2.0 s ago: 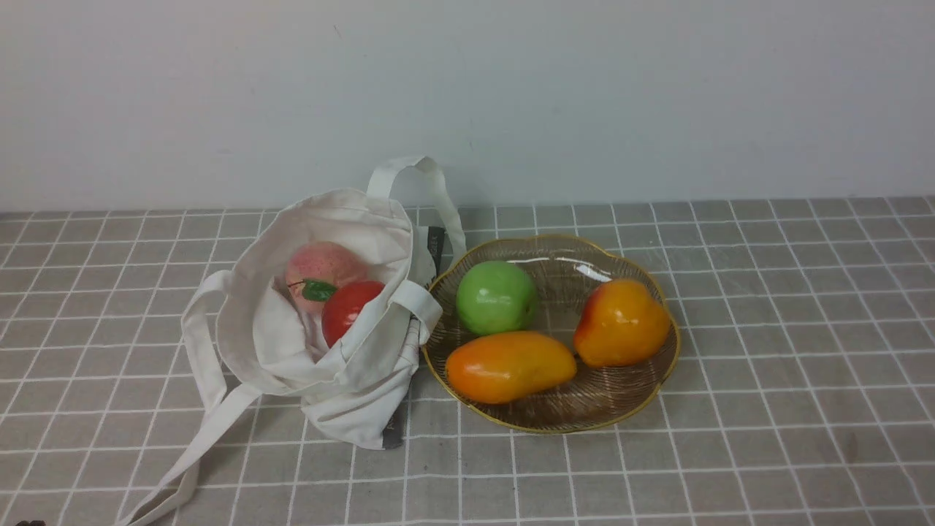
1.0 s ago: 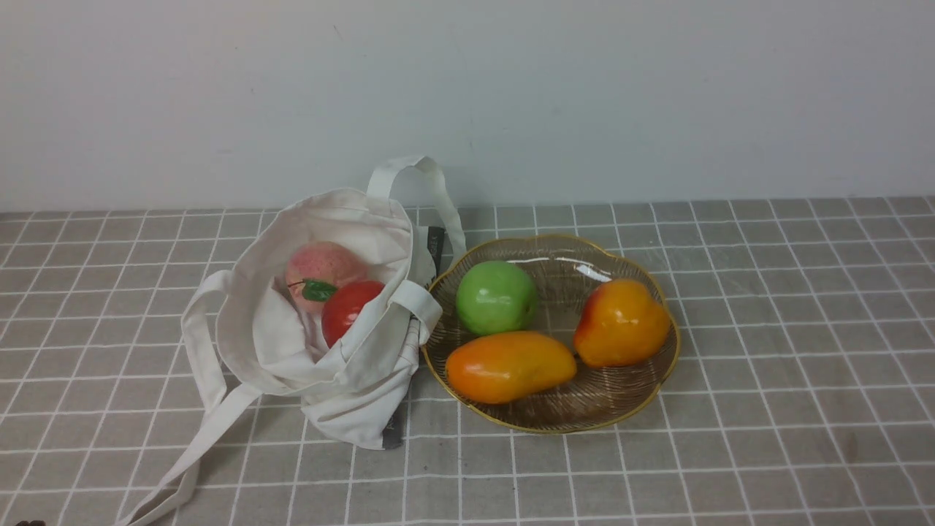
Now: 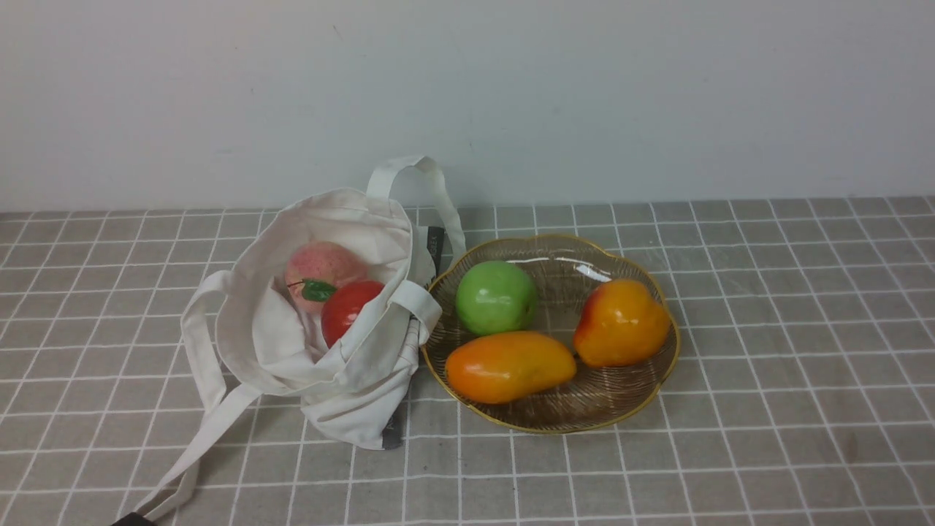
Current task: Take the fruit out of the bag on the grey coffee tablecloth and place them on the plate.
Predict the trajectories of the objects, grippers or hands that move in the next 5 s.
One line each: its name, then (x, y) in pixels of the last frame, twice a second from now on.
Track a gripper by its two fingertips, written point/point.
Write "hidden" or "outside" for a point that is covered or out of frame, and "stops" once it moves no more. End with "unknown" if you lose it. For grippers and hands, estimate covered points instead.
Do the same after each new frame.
pink peach with green leaf: (326, 278) (326, 278) (326, 278) (326, 278) (326, 278) (327, 275) (329, 273) (320, 238) (437, 227) (564, 264) (557, 301)
robot's left gripper: outside (104, 448)/(104, 448) (187, 417)/(190, 417) (262, 299)/(305, 289) (285, 261)/(338, 248) (288, 265)/(338, 249) (297, 272)/(340, 253) (286, 244)/(333, 230) (351, 189)/(399, 164) (526, 244)/(581, 240) (515, 285)/(571, 284)

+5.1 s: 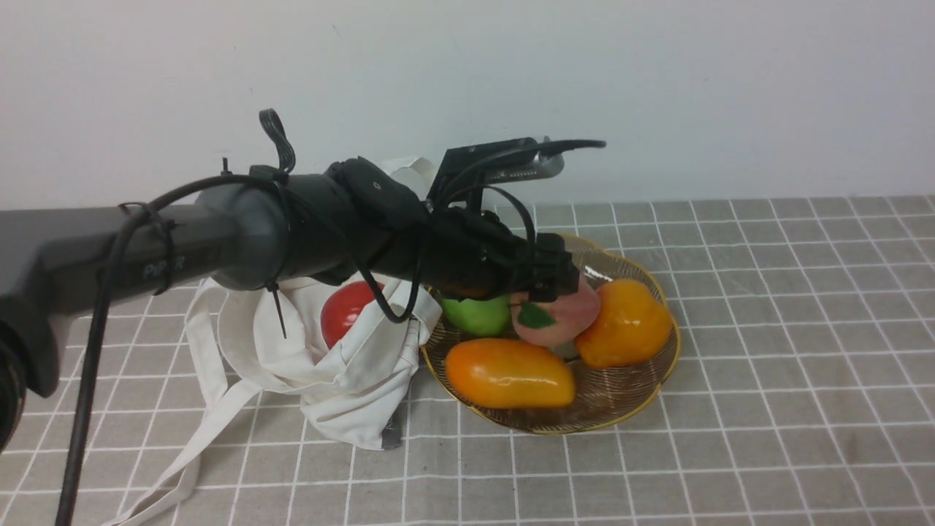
robot's left gripper: (514, 283)/(574, 283) (508, 237)/(565, 242) (493, 158)/(509, 159) (257, 136)/(257, 136) (96, 424)/(96, 424) (108, 466)/(108, 466) (123, 517)/(123, 517) outside stops

